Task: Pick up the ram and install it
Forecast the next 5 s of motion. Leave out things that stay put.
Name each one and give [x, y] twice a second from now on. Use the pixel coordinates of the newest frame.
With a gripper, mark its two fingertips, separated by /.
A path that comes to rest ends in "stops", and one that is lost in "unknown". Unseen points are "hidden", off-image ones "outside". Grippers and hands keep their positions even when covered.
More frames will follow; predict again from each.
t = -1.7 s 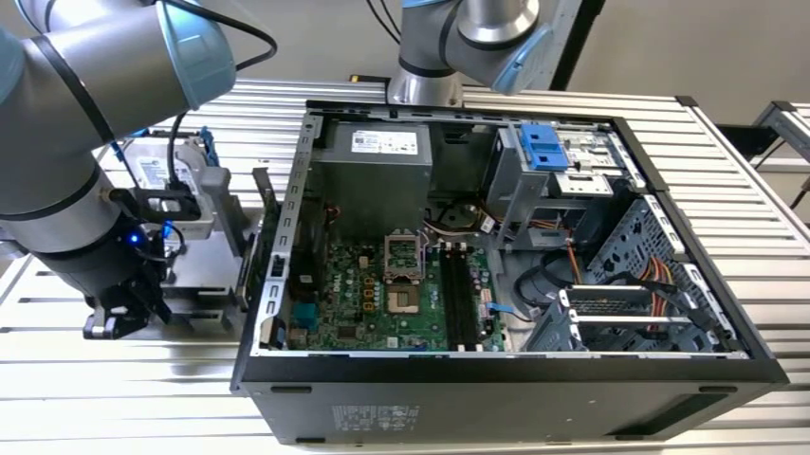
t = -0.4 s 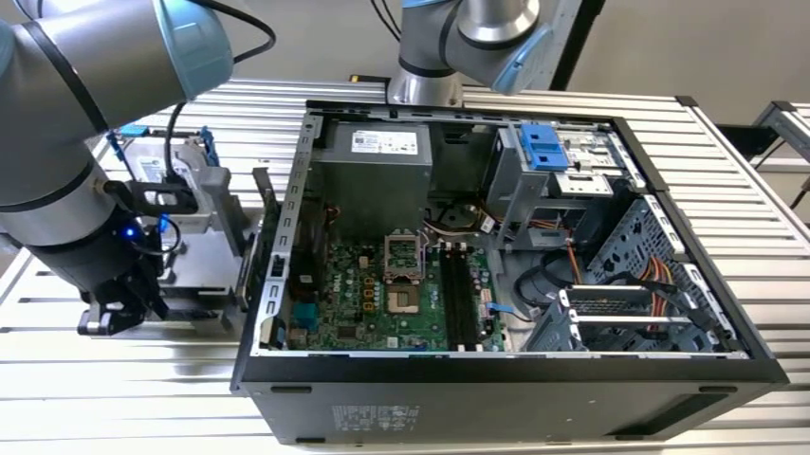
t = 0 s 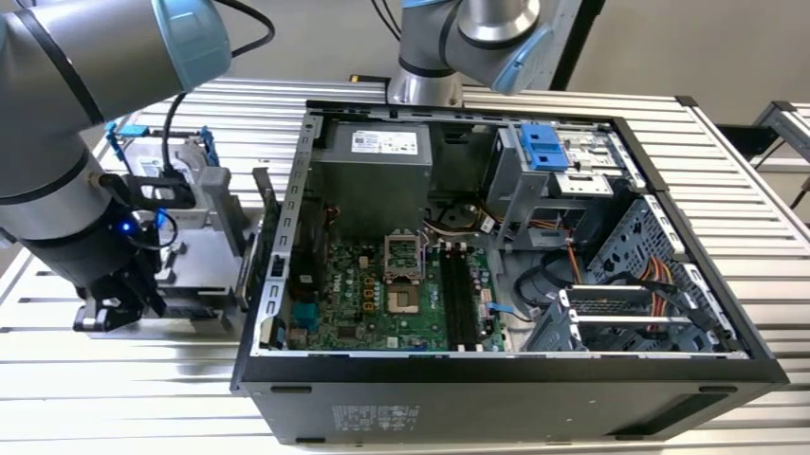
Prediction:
RAM stick: [154, 312] [154, 311] [153, 310] [152, 309] [152, 307] [151, 306] [150, 305] [149, 304] [147, 302] stops
gripper: [153, 312]/[153, 312] [152, 311]/[152, 311] [151, 310]/[151, 310] [150, 309]/[150, 309] [150, 308]/[150, 308] [149, 307]/[149, 307] [148, 306]/[148, 306] [147, 304]/[147, 304] [146, 302]/[146, 302] stops

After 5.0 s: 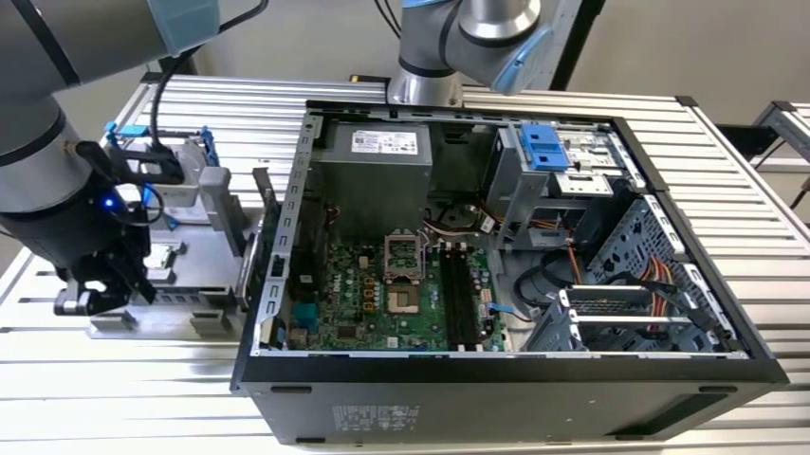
RAM stick: [144, 298] [142, 296] [141, 295] [139, 293] [138, 292] [137, 290] [136, 289] [134, 287] [133, 286] stops
gripper: [143, 298]/[143, 298] [141, 296]/[141, 296] [140, 294]/[140, 294] [139, 293]/[139, 293] [137, 291]/[137, 291] [136, 289]/[136, 289] [135, 287]/[135, 287] [133, 285]/[133, 285] [132, 284]/[132, 284] stops

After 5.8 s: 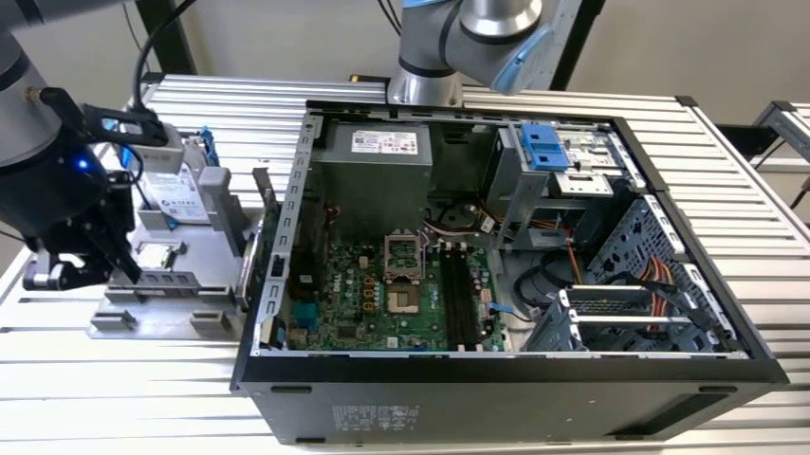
RAM stick: [128, 279] [126, 277] [125, 275] [123, 273] [122, 271] [121, 269] [120, 267] [118, 266] [116, 263] stops
gripper: [127, 277]/[127, 277] [126, 275]/[126, 275] [125, 274]/[125, 274] [123, 272]/[123, 272] [122, 270]/[122, 270] [121, 268]/[121, 268] [119, 266]/[119, 266] [117, 264]/[117, 264] [116, 261]/[116, 261] stops

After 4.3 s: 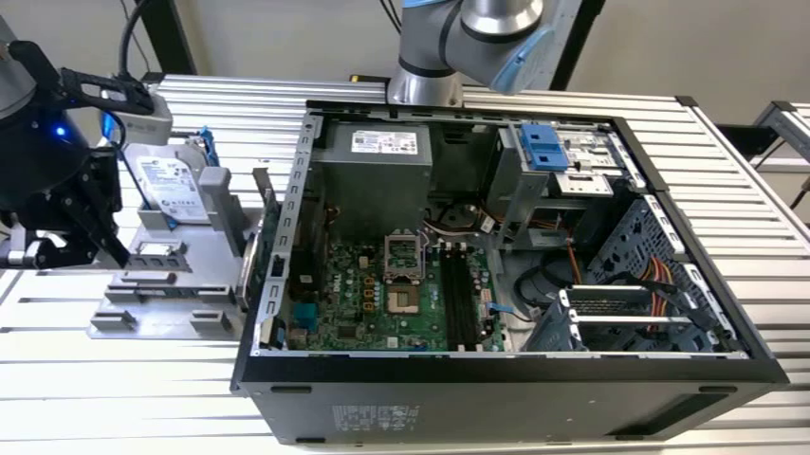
RAM stick: [115, 262] [114, 259] [113, 257] [112, 255] [110, 253] [109, 251] [107, 248] [105, 245] [104, 242] [102, 239] [99, 237]
gripper: [115, 260]/[115, 260] [113, 258]/[113, 258] [112, 256]/[112, 256] [110, 254]/[110, 254] [108, 251]/[108, 251] [106, 248]/[106, 248] [104, 245]/[104, 245] [101, 242]/[101, 242] [99, 239]/[99, 239] [97, 236]/[97, 236] [95, 234]/[95, 234]

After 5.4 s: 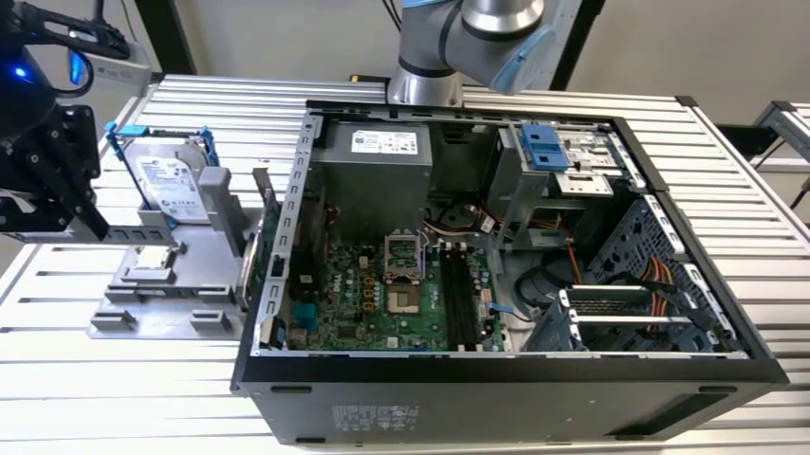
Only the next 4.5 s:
RAM stick: [97, 235] [96, 233] [94, 230] [92, 227] [91, 225] [90, 222] [88, 220] [86, 218] stops
gripper: [94, 232]/[94, 232] [92, 229]/[92, 229] [90, 227]/[90, 227] [88, 225]/[88, 225] [87, 222]/[87, 222] [85, 220]/[85, 220] [83, 217]/[83, 217] [81, 215]/[81, 215] stops

